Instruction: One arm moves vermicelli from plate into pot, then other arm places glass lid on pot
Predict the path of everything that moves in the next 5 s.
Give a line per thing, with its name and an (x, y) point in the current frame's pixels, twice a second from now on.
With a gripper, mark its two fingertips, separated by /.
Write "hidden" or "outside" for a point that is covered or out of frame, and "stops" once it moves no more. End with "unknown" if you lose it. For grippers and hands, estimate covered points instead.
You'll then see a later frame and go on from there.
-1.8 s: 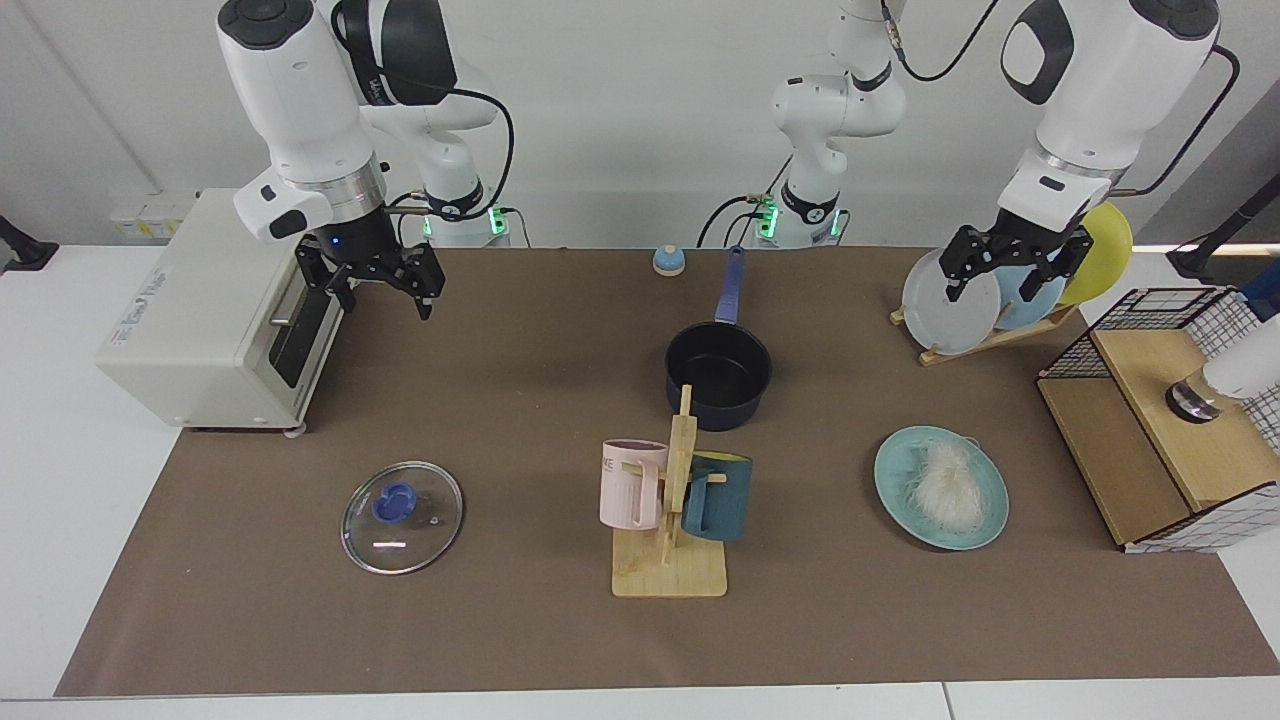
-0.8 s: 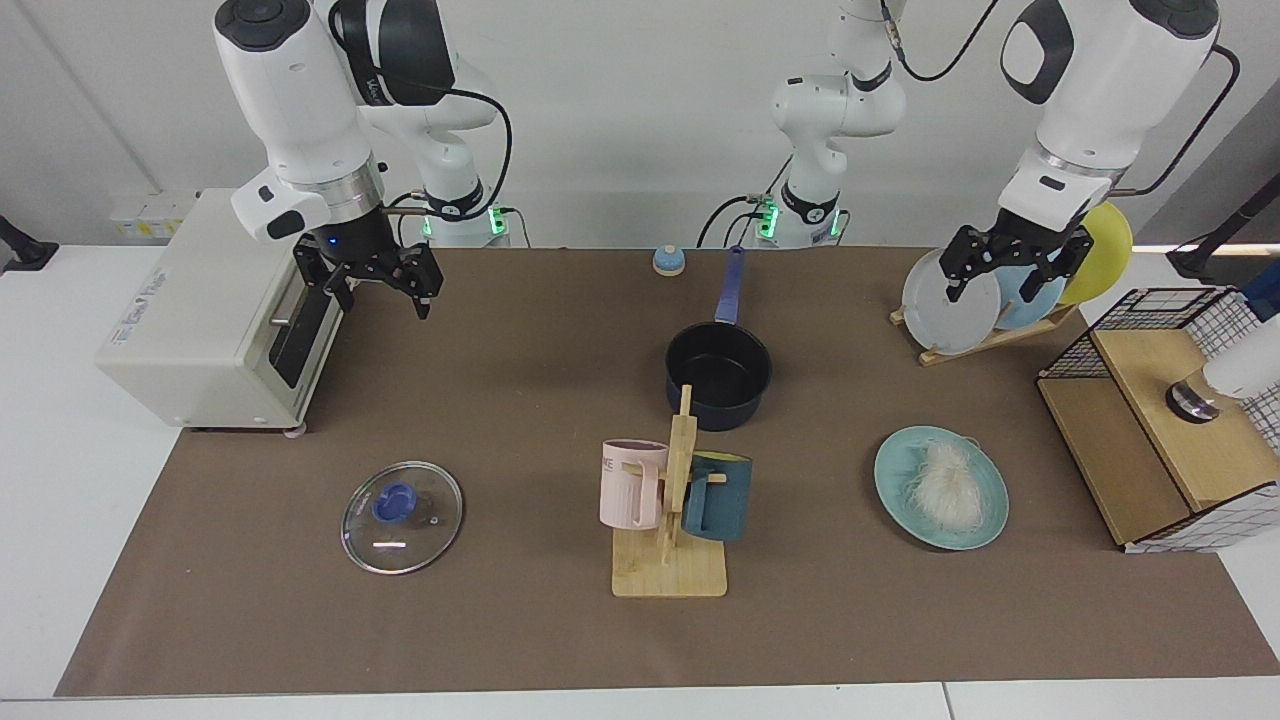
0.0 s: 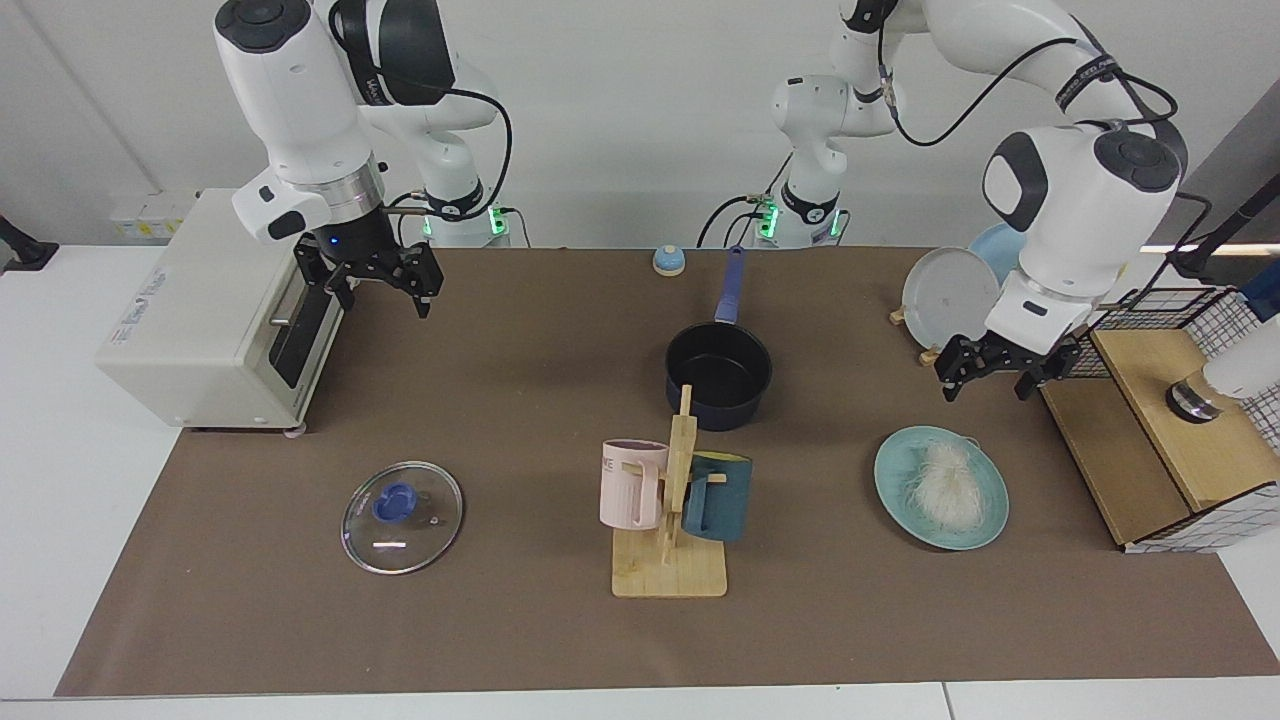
white vermicelli bundle: (948, 488) (948, 488) (950, 491) (953, 498) (966, 467) (973, 449) (817, 395) (738, 374) (722, 375) stops
robot's left gripper: (951, 396)/(1018, 394) (944, 476)/(1006, 473) (923, 492)/(981, 489) (925, 505)/(958, 504) (946, 471)/(975, 470) (869, 408)/(896, 405) (737, 381)/(762, 376) (708, 380)/(732, 376) (700, 379)/(743, 371) (806, 389)/(863, 383) (945, 389)/(1008, 388)
robot's right gripper: (354, 307)/(424, 314) (354, 307)/(424, 314) (356, 307)/(426, 313) (359, 304)/(429, 309) (359, 303)/(429, 309) (354, 304)/(424, 310) (358, 400)/(429, 405) (365, 492)/(432, 496) (371, 522)/(434, 524) (370, 503)/(432, 505) (370, 502)/(430, 502)

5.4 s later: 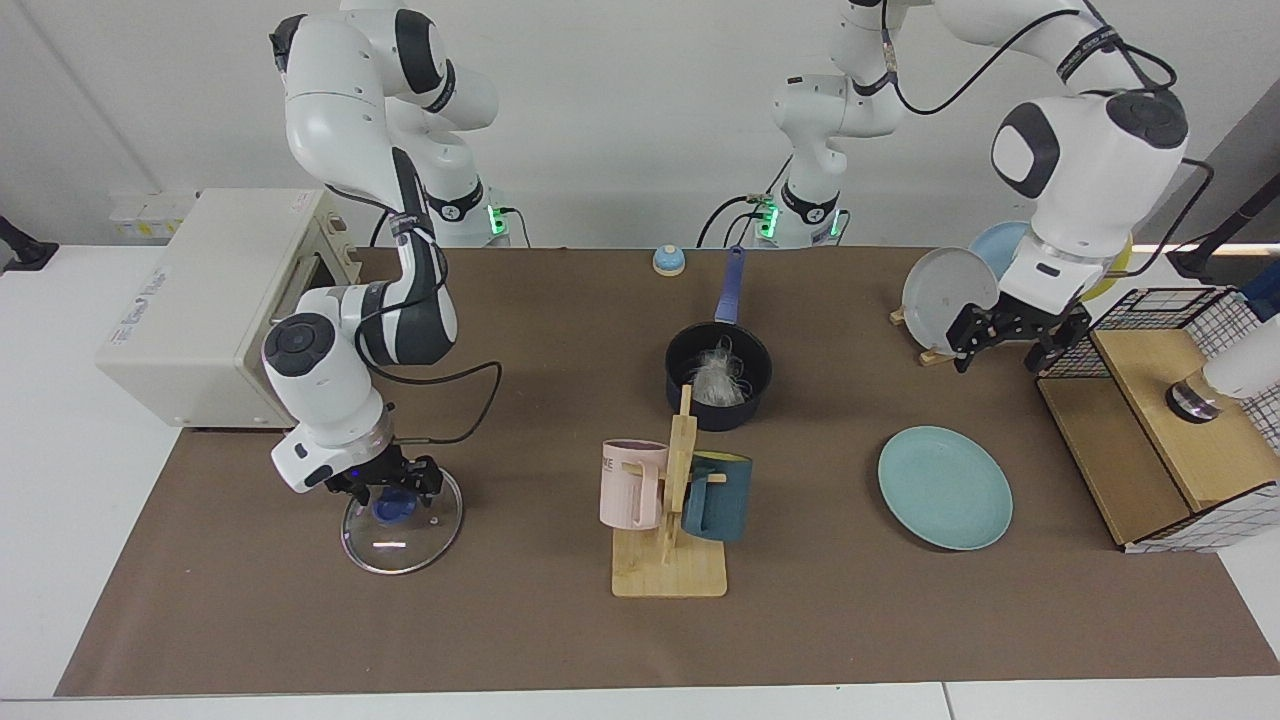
glass lid with blue knob: (402, 516) (400, 516) (408, 488) (574, 377) (668, 336) (705, 354) (714, 357) stops
robot's left gripper: (974, 333)/(1042, 333) (978, 281)/(1047, 279) stops
robot's right gripper: (372, 507)/(420, 507) (375, 508)/(417, 508) (406, 441)/(452, 438) (570, 346)/(613, 348) (658, 315)/(698, 317) (692, 341)/(730, 342) (702, 340)/(739, 339) (701, 342)/(739, 341) (703, 349)/(741, 348) (704, 349)/(741, 348) (680, 348)/(737, 349)

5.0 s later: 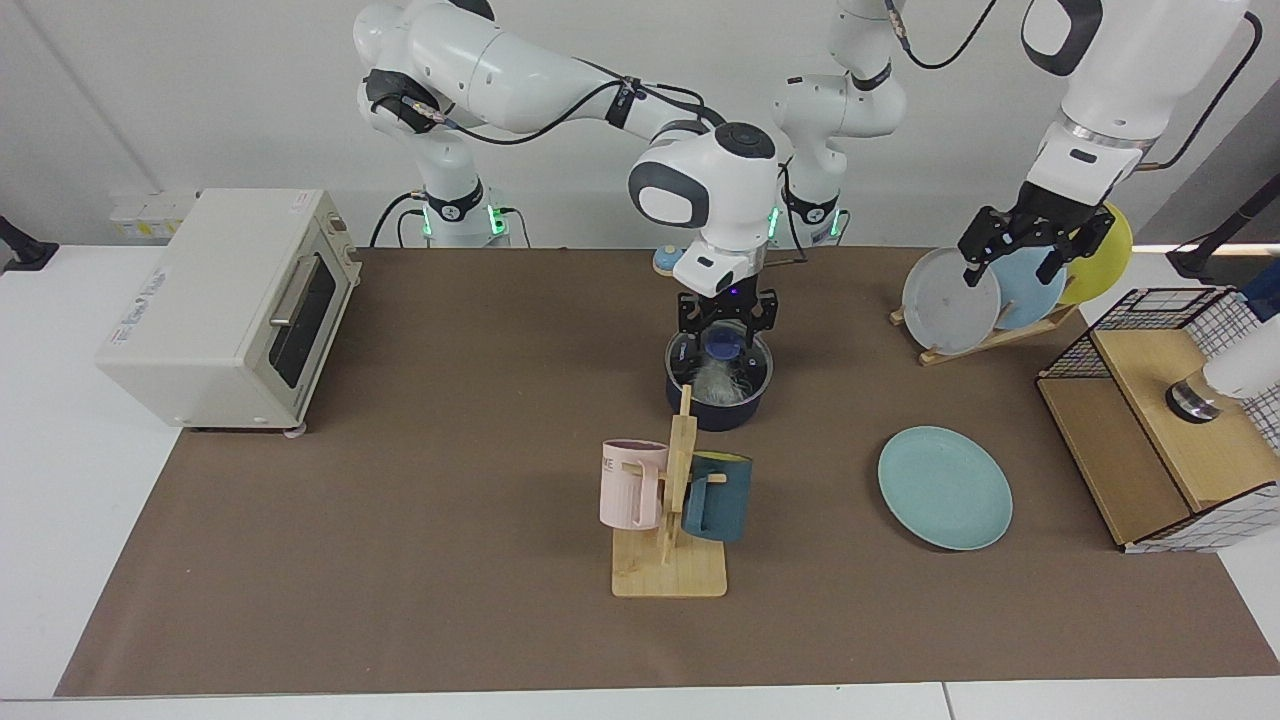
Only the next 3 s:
robot's right gripper: (683, 349)/(739, 349) (605, 286)/(669, 297) (453, 273)/(524, 284) (351, 286)/(422, 301) (362, 274)/(429, 287) (364, 278)/(431, 288) (333, 275)/(403, 284)

